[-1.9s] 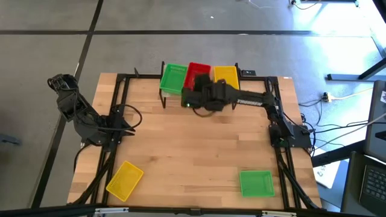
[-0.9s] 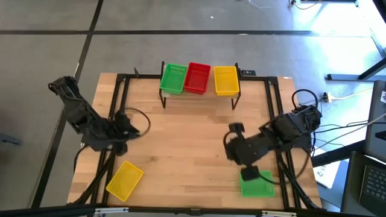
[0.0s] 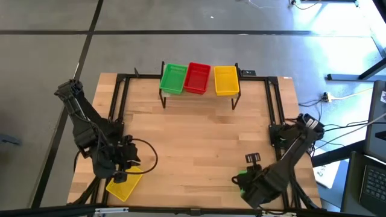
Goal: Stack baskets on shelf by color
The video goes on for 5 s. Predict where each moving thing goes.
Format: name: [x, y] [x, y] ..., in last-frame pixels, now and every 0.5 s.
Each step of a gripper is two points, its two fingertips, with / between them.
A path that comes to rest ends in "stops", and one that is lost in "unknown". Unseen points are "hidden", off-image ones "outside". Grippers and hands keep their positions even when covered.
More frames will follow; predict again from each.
green plastic basket: [257, 183] [257, 183] [256, 182] [256, 180] [240, 176] [209, 162] [204, 152] [202, 148] [201, 148] [200, 146] [196, 143]
robot's right gripper: [251, 178]/[251, 174] [252, 175]/[251, 172] [251, 175]/[250, 171] [250, 171]/[249, 167] [237, 167]/[237, 167] [215, 154]/[215, 154] [206, 141]/[206, 141] [206, 140]/[207, 140] [205, 139]/[206, 139] stops

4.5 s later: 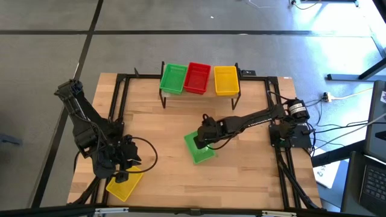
robot's left gripper: [142, 162]/[141, 165] [142, 162]/[141, 165] [154, 156]/[153, 158] [174, 149]/[174, 152] [182, 151]/[182, 152] [187, 141]/[187, 144] [188, 148]/[187, 151] stops
robot's right gripper: [205, 139]/[207, 138] [204, 137]/[207, 136] [207, 145]/[208, 143] [217, 151]/[218, 148] [222, 158]/[223, 155] [222, 158]/[223, 155] [222, 158]/[223, 155] [225, 157]/[225, 153] stops

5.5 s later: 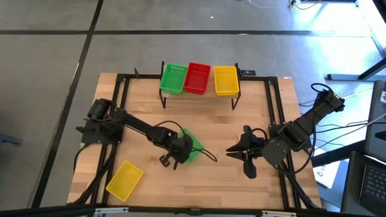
green plastic basket: [188, 145] [179, 149] [171, 129] [171, 97] [172, 70] [173, 72] [171, 72] [171, 72] [173, 73] stops
robot's left gripper: [183, 155]/[183, 155] [178, 161]/[178, 161] [179, 142]/[179, 142] [181, 98]/[181, 98] [183, 67]/[183, 67] [186, 72]/[186, 72] [183, 73]/[183, 73] [180, 72]/[182, 73] [187, 74]/[189, 74] [175, 61]/[178, 62] [164, 65]/[167, 66]
robot's right gripper: [226, 155]/[226, 151] [226, 155]/[226, 151] [227, 155]/[226, 152] [225, 144]/[225, 140] stops

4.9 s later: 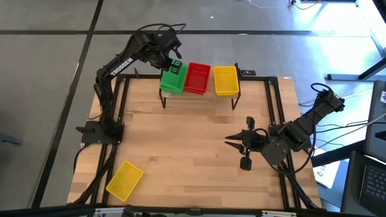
robot's left gripper: [165, 65]/[167, 66] [164, 65]/[167, 66] [164, 65]/[167, 66] [168, 68]/[169, 69] [169, 67]/[169, 67] [172, 69]/[172, 69] [169, 67]/[169, 67] [167, 64]/[167, 64] [169, 67]/[169, 67] [175, 95]/[175, 95] [166, 150]/[166, 150]
robot's right gripper: [225, 142]/[225, 138] [226, 133]/[227, 129] [226, 131]/[228, 127] [226, 131]/[228, 127] [226, 131]/[228, 127] [226, 131]/[228, 127] [226, 131]/[228, 127] [226, 130]/[228, 127] [226, 130]/[228, 127] [227, 136]/[228, 132] [228, 150]/[228, 146]

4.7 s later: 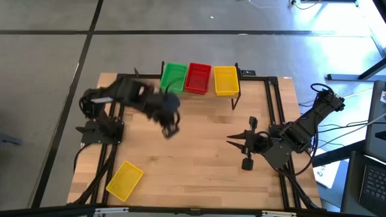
yellow plastic basket: [125, 181] [125, 181] [125, 181] [125, 181] [125, 181] [124, 180] [123, 180] [121, 180] [121, 180] [121, 180] [143, 170]
robot's left gripper: [175, 119]/[175, 119] [157, 165]/[157, 165] [134, 183]/[135, 183] [126, 186]/[128, 188] [130, 187]/[133, 190] [131, 182]/[134, 184] [133, 181]/[136, 183] [132, 182]/[135, 184] [132, 182]/[135, 184] [132, 181]/[135, 183] [142, 178]/[142, 178]
robot's right gripper: [227, 141]/[227, 137] [230, 163]/[230, 159] [230, 168]/[229, 164] stops

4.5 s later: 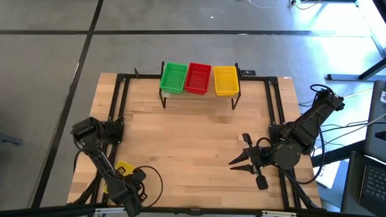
yellow plastic basket: [121, 180] [143, 170] [165, 159] [188, 148] [191, 149] [192, 150] stops
robot's left gripper: [132, 181]/[135, 183] [142, 178]/[142, 178] [166, 167]/[166, 167] [181, 156]/[181, 156] [184, 155]/[184, 156] [188, 156]/[186, 157] [188, 158]/[187, 160] [180, 149]/[180, 152] [180, 140]/[180, 143] [172, 138]/[172, 141] [170, 141]/[170, 145]
robot's right gripper: [230, 169]/[229, 165] [230, 169]/[229, 165] [230, 169]/[229, 165] [230, 169]/[229, 165] [230, 169]/[229, 165] [230, 169]/[229, 165] [231, 168]/[230, 164] [229, 155]/[229, 152] [216, 145]/[218, 144] [204, 145]/[206, 144] [203, 147]/[205, 146]

